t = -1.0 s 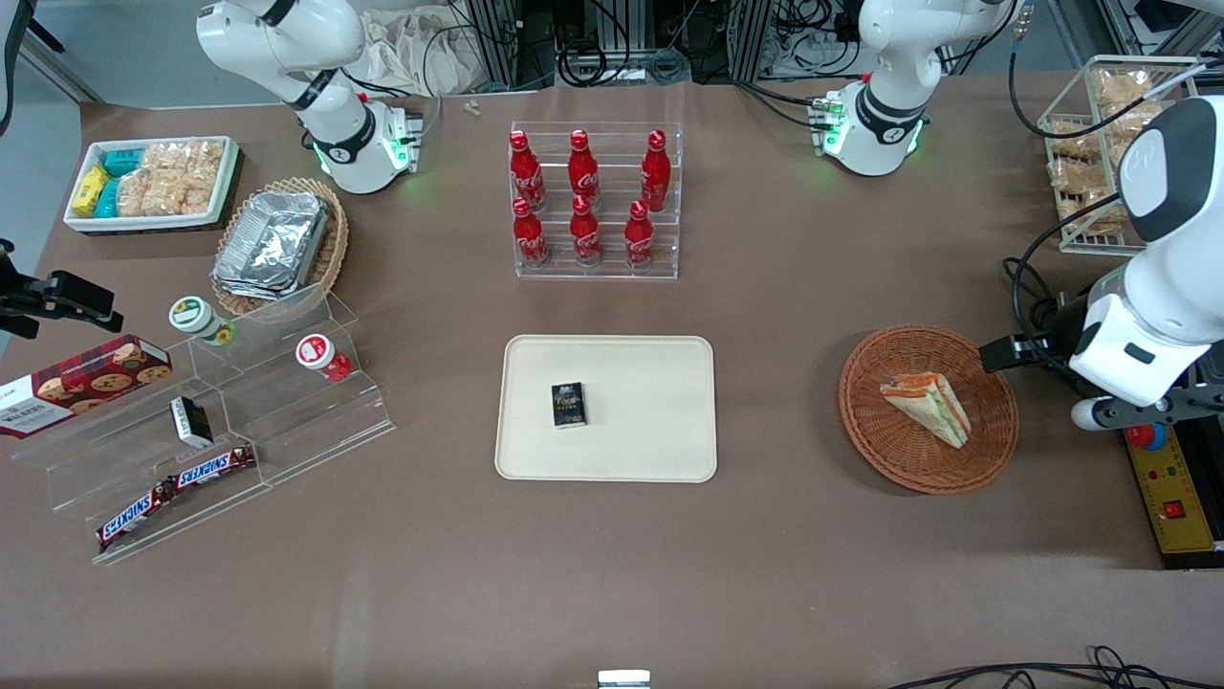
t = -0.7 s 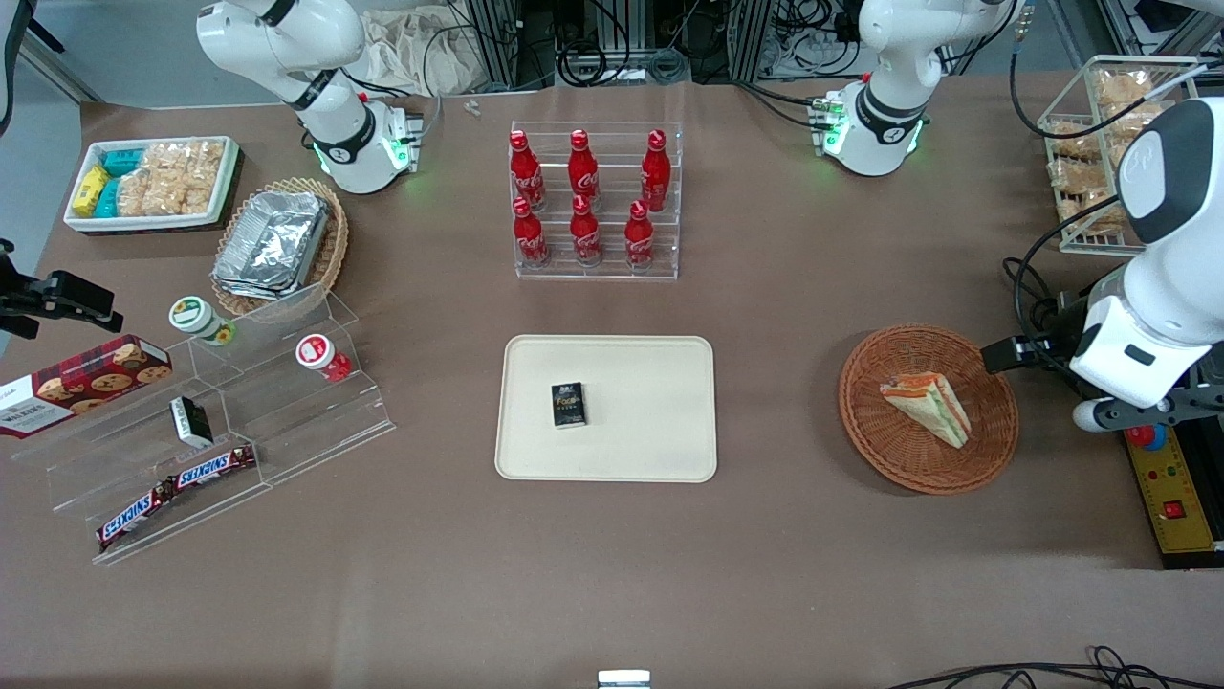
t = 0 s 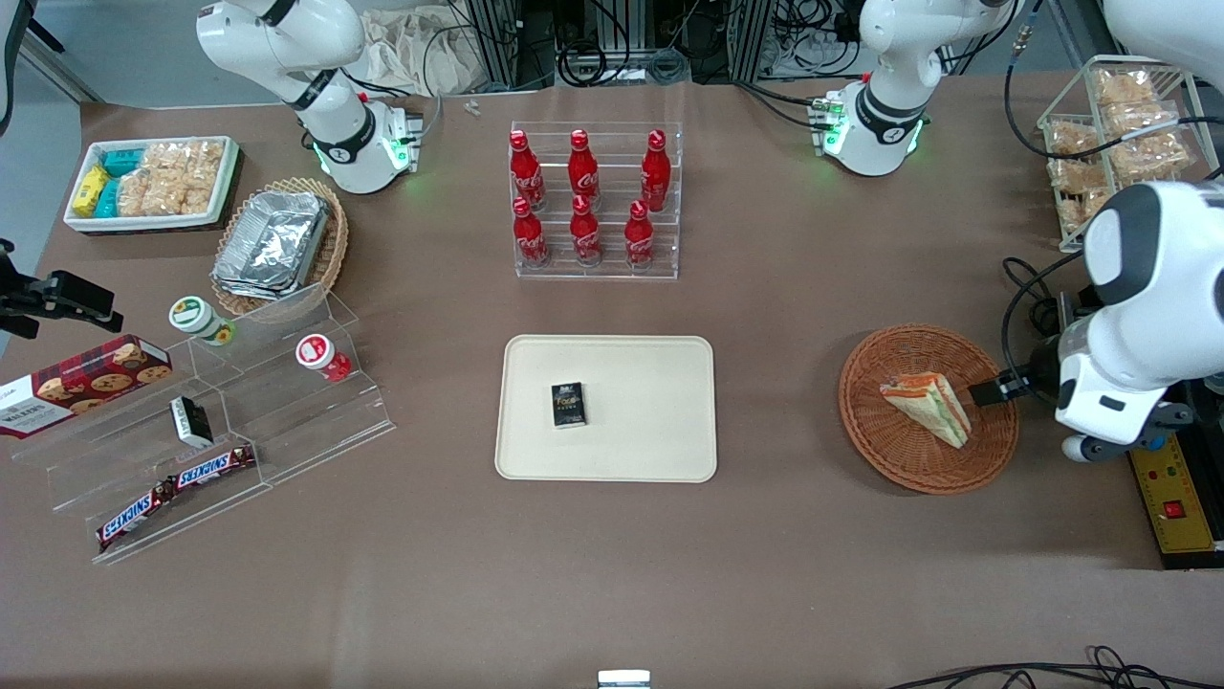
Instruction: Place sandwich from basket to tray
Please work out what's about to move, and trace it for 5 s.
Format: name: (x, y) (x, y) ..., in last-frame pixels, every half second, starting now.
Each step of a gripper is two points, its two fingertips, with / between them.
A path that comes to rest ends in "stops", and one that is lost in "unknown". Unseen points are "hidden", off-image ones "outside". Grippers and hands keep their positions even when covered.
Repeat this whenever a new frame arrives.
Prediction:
wrapped triangular sandwich: (930, 406) (930, 406) (930, 406) (930, 406) (930, 406) (930, 405) (937, 397) (961, 369) (822, 371) hidden hidden
gripper: (981, 402)/(1039, 378) (943, 413)/(982, 375) (925, 410)/(961, 372) (925, 406)/(958, 369) (923, 409)/(955, 373) (924, 410)/(949, 380) (935, 395)/(941, 388) (968, 360)/(977, 353) (830, 345)/(840, 342) (708, 374)/(717, 375) (689, 396)/(698, 396)

